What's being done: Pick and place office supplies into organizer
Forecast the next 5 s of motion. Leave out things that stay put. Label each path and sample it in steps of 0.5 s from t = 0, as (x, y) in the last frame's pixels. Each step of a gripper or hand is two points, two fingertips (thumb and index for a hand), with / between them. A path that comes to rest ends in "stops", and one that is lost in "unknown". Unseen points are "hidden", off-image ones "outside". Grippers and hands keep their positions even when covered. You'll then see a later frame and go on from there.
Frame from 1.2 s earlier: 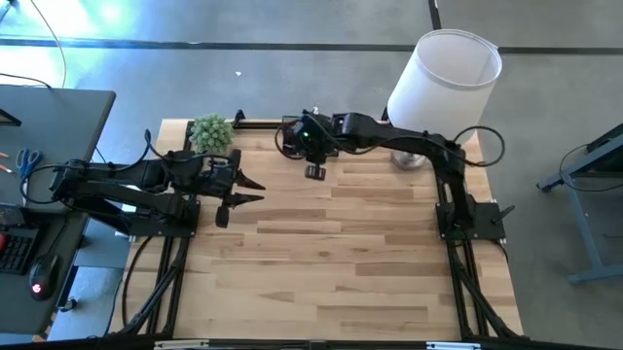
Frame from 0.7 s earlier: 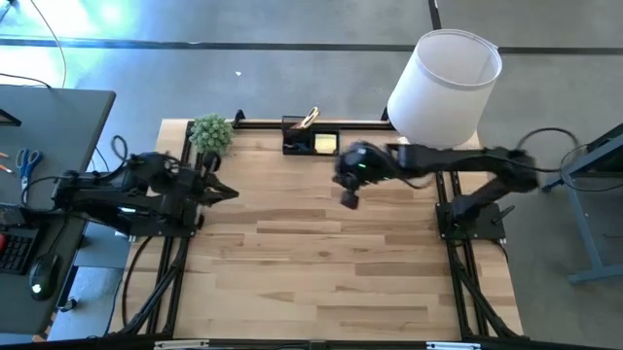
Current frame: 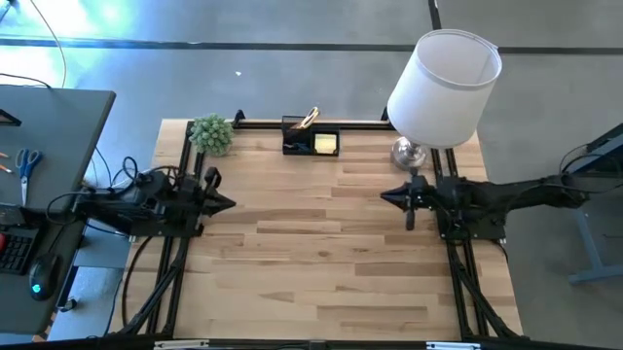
human hand: outside outside outside outside outside outside outside outside (1, 278)/(15, 260) (6, 281)/(23, 260) (11, 283)/(32, 261)
robot's right gripper: (380, 196)/(380, 195) (390, 209)/(390, 207) stops

